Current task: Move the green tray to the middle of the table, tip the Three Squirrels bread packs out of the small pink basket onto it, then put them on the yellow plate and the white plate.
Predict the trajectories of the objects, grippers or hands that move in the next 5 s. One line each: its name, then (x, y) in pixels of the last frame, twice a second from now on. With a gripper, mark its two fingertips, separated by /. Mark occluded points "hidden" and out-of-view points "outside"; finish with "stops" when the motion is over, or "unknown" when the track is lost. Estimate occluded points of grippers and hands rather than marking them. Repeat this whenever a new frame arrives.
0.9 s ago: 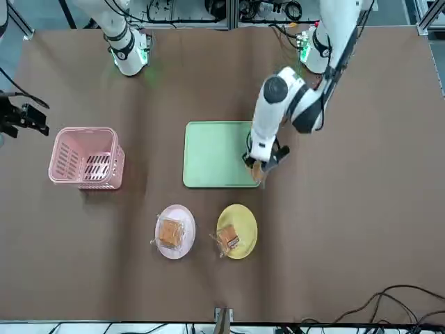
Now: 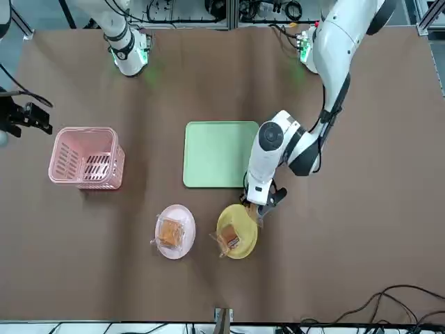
wrapped bread pack: (254, 213) (254, 224) (251, 227) (248, 228) (246, 228) (245, 229) (244, 229) (244, 230) (245, 230) (248, 228) (249, 227)
right gripper: (247, 207)/(261, 214) (246, 217)/(261, 228) (242, 220)/(257, 231) (240, 222)/(254, 232) (238, 223)/(252, 233) (237, 224)/(251, 233) (236, 225)/(250, 234) (234, 227)/(252, 237) (235, 227)/(253, 237) (238, 225)/(256, 236) (240, 224)/(258, 235)

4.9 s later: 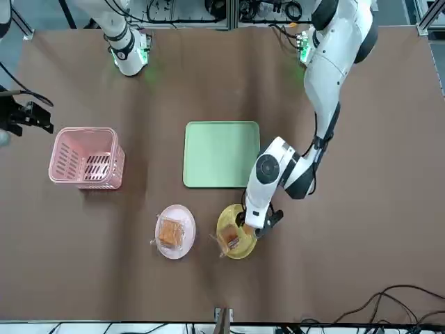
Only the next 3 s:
wrapped bread pack: (249, 228) (250, 225) (250, 221) stops
right gripper: (239, 224)/(257, 235) (243, 220)/(261, 234) (255, 211)/(273, 229) (299, 197)/(324, 218) (347, 177)/(380, 188) (360, 163)/(392, 165) (362, 157)/(391, 157)

